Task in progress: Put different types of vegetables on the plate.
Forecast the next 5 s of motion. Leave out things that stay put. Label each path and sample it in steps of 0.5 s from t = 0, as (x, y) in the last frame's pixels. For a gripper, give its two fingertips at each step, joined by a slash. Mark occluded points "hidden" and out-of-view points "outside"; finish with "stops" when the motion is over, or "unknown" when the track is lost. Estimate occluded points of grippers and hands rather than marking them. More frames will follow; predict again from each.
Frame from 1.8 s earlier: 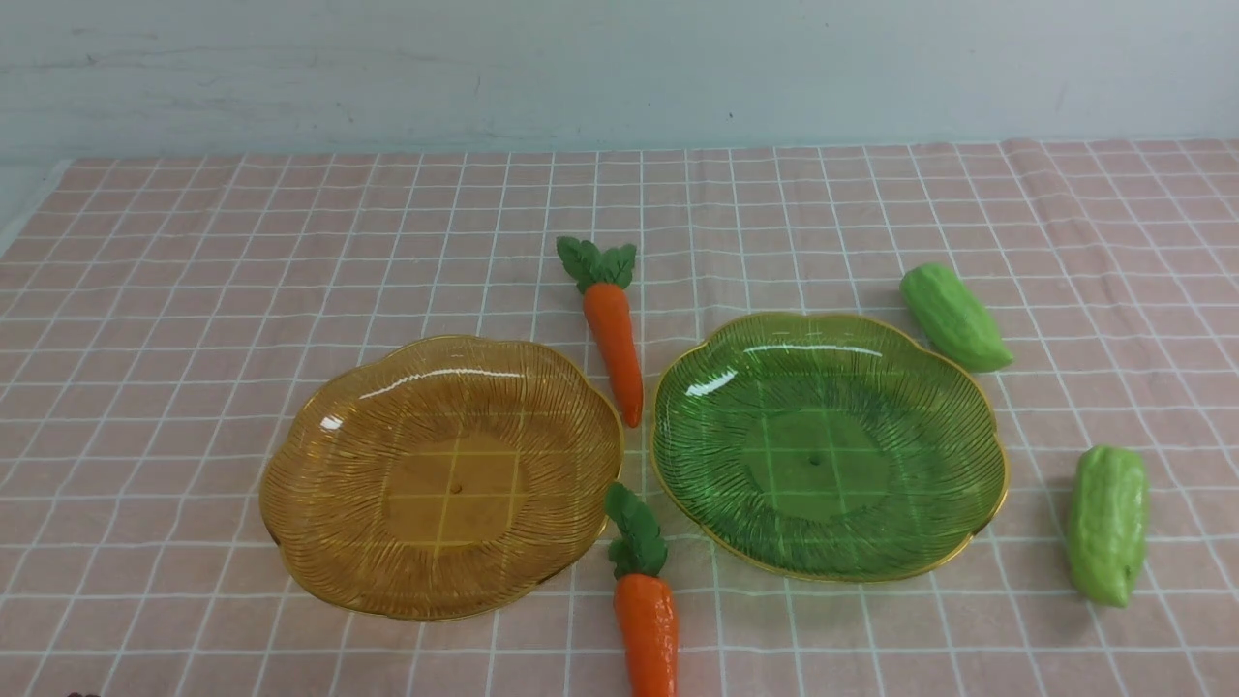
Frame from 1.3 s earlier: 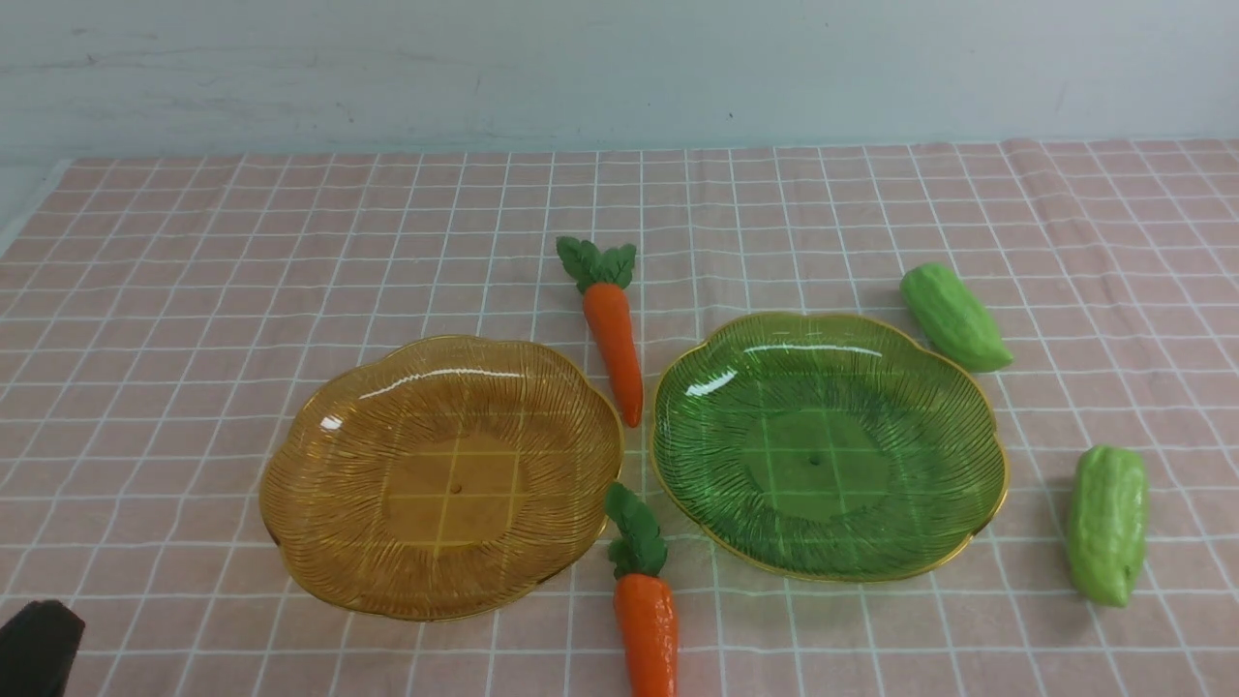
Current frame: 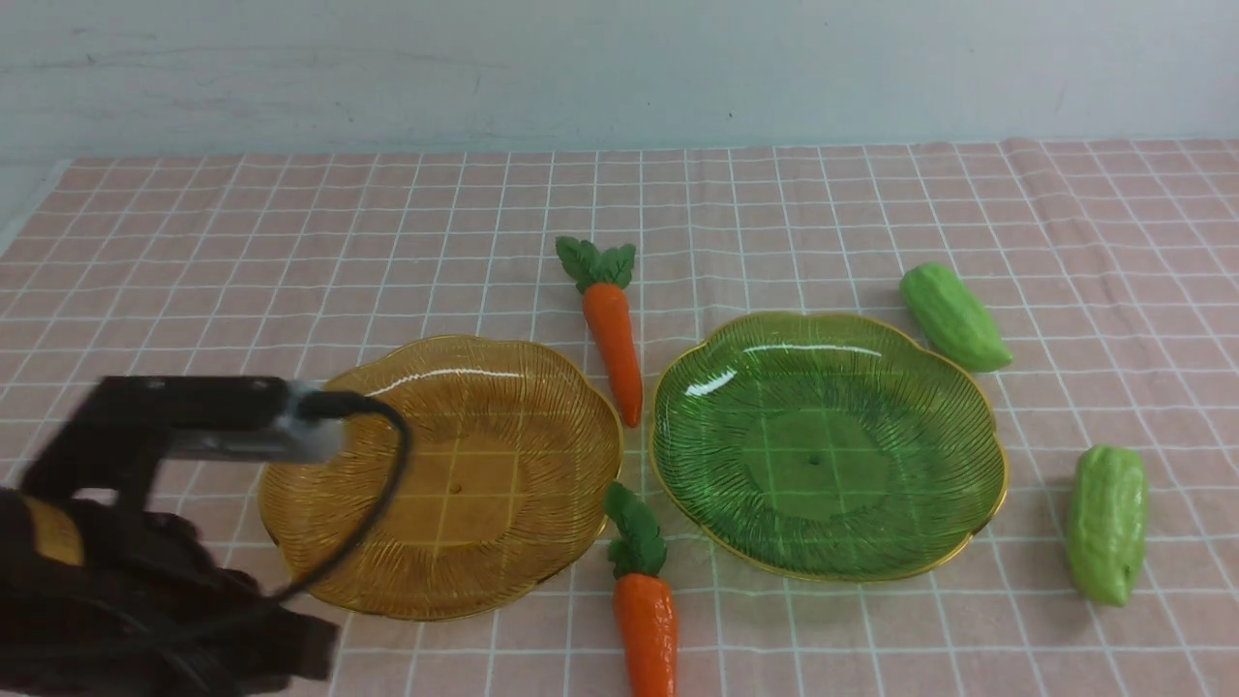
orange carrot with green leaves: (645, 610) (645, 610) hidden hidden (548, 556) (378, 438) (457, 461) stops
orange carrot with green leaves: (608, 321) (608, 321) (608, 321) (608, 321) (608, 321) (608, 321) (608, 321) (608, 321) (613, 300) (618, 279) (623, 257)
green gourd: (1107, 523) (1107, 523) (1107, 523) (1107, 523) (1107, 523) (1107, 523) (1107, 523) (1125, 405) (995, 402) (865, 399) (736, 397)
robot's left gripper: (341, 688)/(341, 688) (589, 682)/(590, 682) (620, 682)/outside outside (549, 633)/(584, 640) (399, 484)/(435, 486) (437, 389)/(483, 386) (563, 232)/(586, 229) (594, 341)/(661, 336) (625, 343)/(649, 340) (605, 155)/(632, 155)
robot's right gripper: outside outside outside outside outside (1131, 471)/(1216, 486) (1085, 504)/(1149, 517) (900, 346)/(955, 356) (856, 415)/(932, 424) (867, 370)/(945, 372) (916, 264)/(1000, 264)

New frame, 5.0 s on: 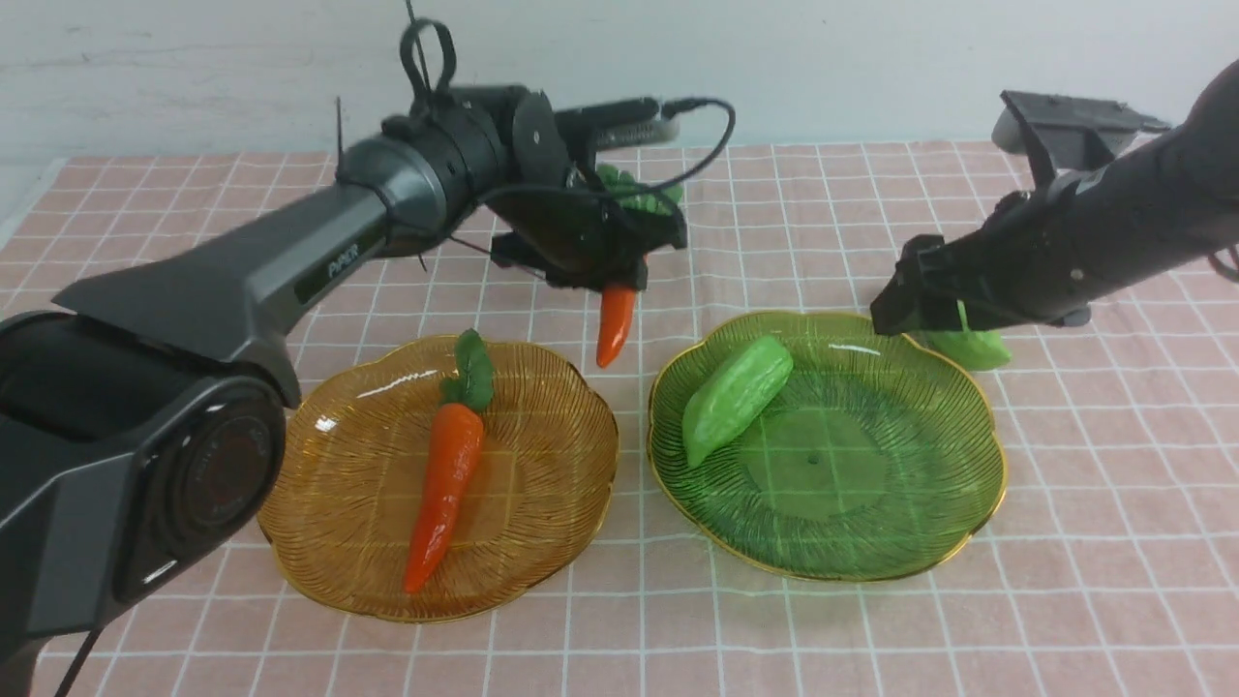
orange carrot with green leaves: (623, 257) (515, 112) (368, 265) (335, 356) (348, 434) (397, 469) stops
green gourd: (953, 318) (953, 318) (953, 318) (971, 259) (967, 254) (932, 317) (900, 365) (867, 413) (848, 441) stops
robot's left gripper: (605, 155)/(632, 155) (477, 136)/(507, 141) (345, 324)/(379, 329) (308, 419)/(339, 418) (322, 454)/(382, 456) (307, 418)/(341, 421) (186, 264)/(186, 264) (16, 451)/(16, 451) (88, 600)/(88, 600) (9, 637)/(9, 637) outside
robot's right gripper: (916, 264)/(1000, 264) (968, 224)/(1050, 228) (921, 277)/(992, 279) (904, 316)/(952, 319) (933, 196)/(988, 207) (843, 364)/(896, 367) (841, 310)/(922, 314) outside outside outside outside

